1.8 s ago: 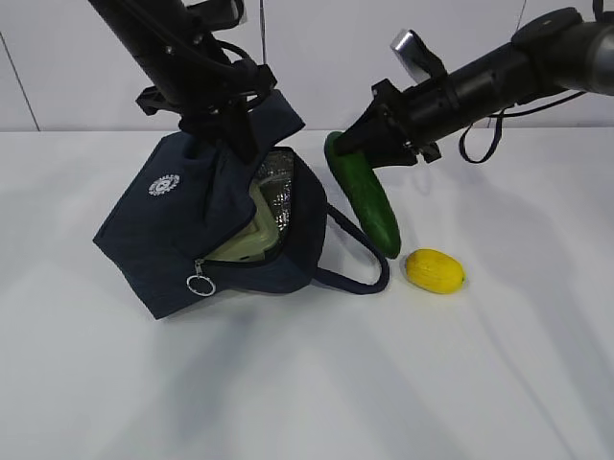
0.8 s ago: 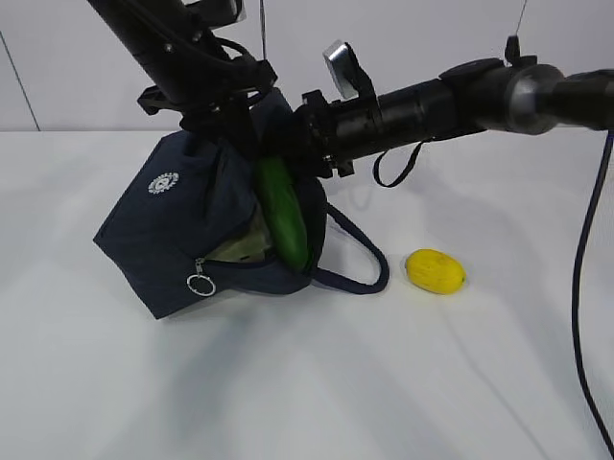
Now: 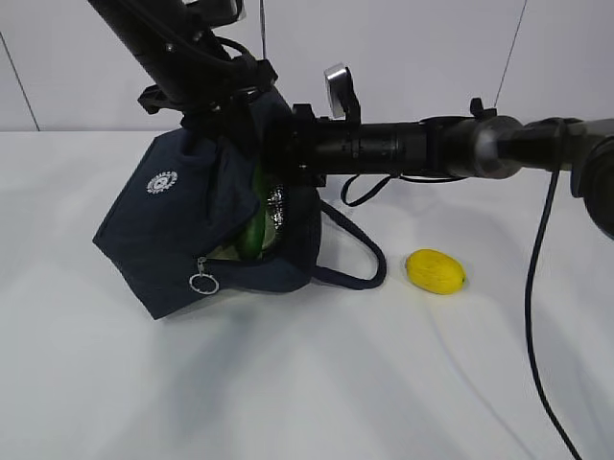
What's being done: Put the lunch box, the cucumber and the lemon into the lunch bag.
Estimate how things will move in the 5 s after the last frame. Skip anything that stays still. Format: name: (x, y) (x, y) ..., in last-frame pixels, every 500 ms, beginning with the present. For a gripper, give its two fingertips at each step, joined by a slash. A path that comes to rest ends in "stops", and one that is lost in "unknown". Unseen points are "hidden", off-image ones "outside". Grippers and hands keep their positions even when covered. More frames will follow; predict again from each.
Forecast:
green cucumber: (254, 202) (244, 206) (242, 208) stops
yellow lemon: (435, 271) (435, 271) (435, 271) (435, 271) (435, 271) (435, 271) (435, 271) (435, 272) (425, 263) (372, 222) (308, 172)
robot's right gripper: (237, 143)/(245, 158) (226, 142)/(238, 162) (271, 142)/(283, 163) (345, 166)/(362, 171) (394, 161)/(416, 150) (404, 218)/(425, 199) (431, 261)/(452, 240) (424, 276)/(444, 255) (422, 282)/(437, 268) (334, 194)/(348, 194) (295, 170)/(307, 173)

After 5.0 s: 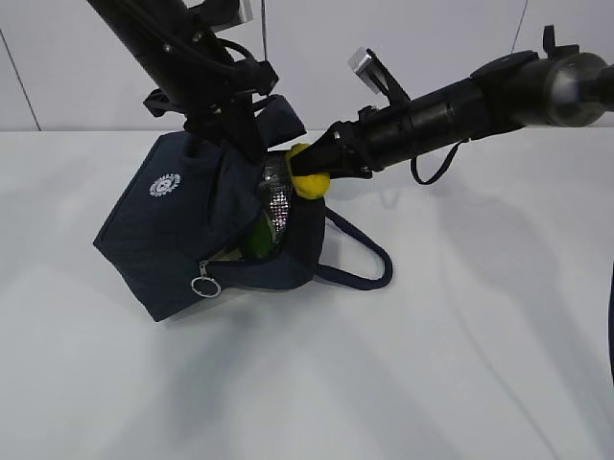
navy lunch bag: (215, 218) (215, 218) (215, 218) (215, 218) (215, 218) (215, 218) (215, 218) (234, 207) (306, 174) (339, 171) (337, 185)
yellow lemon: (308, 172) (293, 172) (285, 176) (281, 182) (276, 189) (274, 191) (273, 189) (279, 169) (329, 122) hidden (353, 140)
pale green lunch box: (230, 227) (230, 227) (230, 227) (230, 227) (230, 227) (230, 227) (231, 229) (247, 216) hidden hidden hidden
robot's left gripper: (261, 161)/(262, 161) (261, 161)/(263, 161) (261, 161)/(262, 161) (261, 161)/(262, 161) (261, 162)/(262, 161) (261, 162)/(262, 162) (261, 162)/(262, 162) (268, 160)/(269, 160) (313, 132)/(314, 131) (351, 132)/(352, 132) (337, 147)/(339, 147)
robot's right gripper: (295, 170)/(307, 173) (278, 171)/(292, 173) (268, 172)/(291, 173) (293, 164)/(313, 167) (323, 186)/(338, 195) (313, 217)/(329, 227) (295, 229)/(303, 234) (309, 204)/(309, 204) (356, 103)/(356, 103) (378, 101)/(378, 101) (379, 121)/(379, 121)

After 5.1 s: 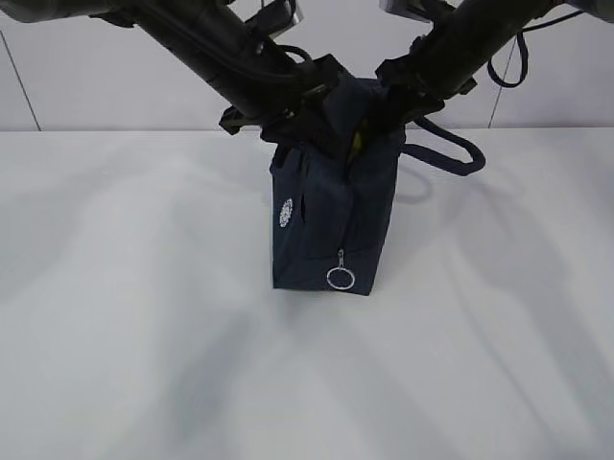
yellow lemon: (353, 140) hidden hidden (337, 137) stops
robot's left gripper: (337, 155)/(339, 154) (333, 167)/(351, 160) (285, 115)/(314, 107) (242, 62)/(272, 58) outside outside outside outside (75, 4)/(108, 16) (100, 109)/(132, 124) (100, 107)/(132, 123)
robot's right gripper: (379, 126)/(379, 126) (372, 126)/(382, 126) (342, 77)/(365, 82) outside outside outside outside outside outside (581, 179)/outside (431, 228)/(456, 218)

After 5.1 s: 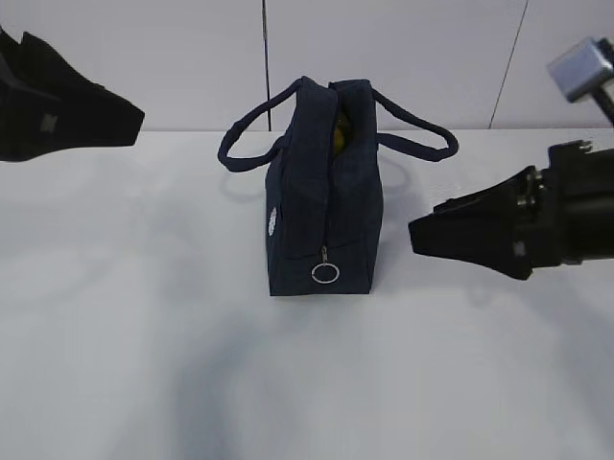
robot's left gripper: (100, 107)/(132, 123) (101, 108)/(133, 124) (114, 129)/(145, 145) (116, 135)/(146, 151) stops
robot's right gripper: (409, 238)/(430, 224) (381, 284)/(397, 265) (383, 276)/(397, 247) (367, 282)/(383, 260) (345, 272)/(360, 254) (334, 287)/(347, 269) (322, 295)/(335, 275) (315, 291)/(326, 272) (312, 295)/(323, 276) (309, 292)/(320, 274) (308, 303)/(317, 288)

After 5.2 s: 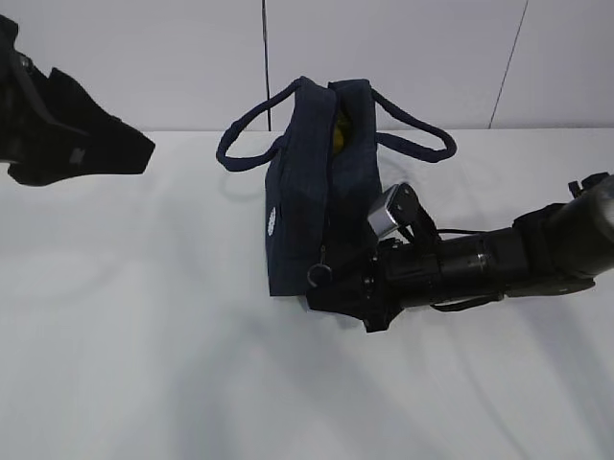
navy lunch bag: (324, 190) (324, 190) (324, 190) (324, 190) (322, 190) (321, 190) (318, 191) (314, 192) (311, 193) (309, 190) (307, 188)
yellow lemon: (337, 137) (337, 137) (337, 137) (337, 137) (335, 136) (336, 137) (333, 140) (330, 143) (327, 144) (324, 142) hidden
robot's left gripper: (116, 137)/(143, 152) (116, 138)/(143, 153) (116, 138)/(143, 153) (116, 138)/(143, 153) (116, 138)/(143, 153) (116, 138)/(143, 153) (116, 138)/(143, 153) (116, 138)/(143, 153) (112, 151)/(138, 166) (113, 155)/(140, 171) (120, 163)/(146, 178)
robot's right gripper: (306, 301)/(313, 288) (304, 296)/(311, 284) (306, 294)/(313, 283) (310, 288)/(310, 288) (302, 300)/(302, 300) (298, 293)/(298, 293) (298, 268)/(298, 268) (297, 255)/(297, 255) (293, 225)/(293, 225) (294, 200)/(294, 200) (299, 163)/(299, 163)

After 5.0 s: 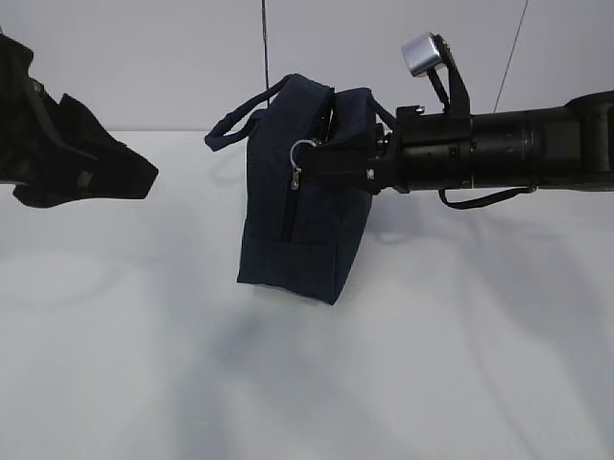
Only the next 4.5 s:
robot's left gripper: (120, 163)/(146, 178) (138, 160)/(164, 174) (178, 173)/(204, 186) (174, 173)/(202, 182) (197, 179)/(221, 184) (255, 172)/(274, 181) (187, 150)/(202, 155) (185, 142)/(204, 150) (224, 154)/(249, 173) (239, 161)/(264, 175)

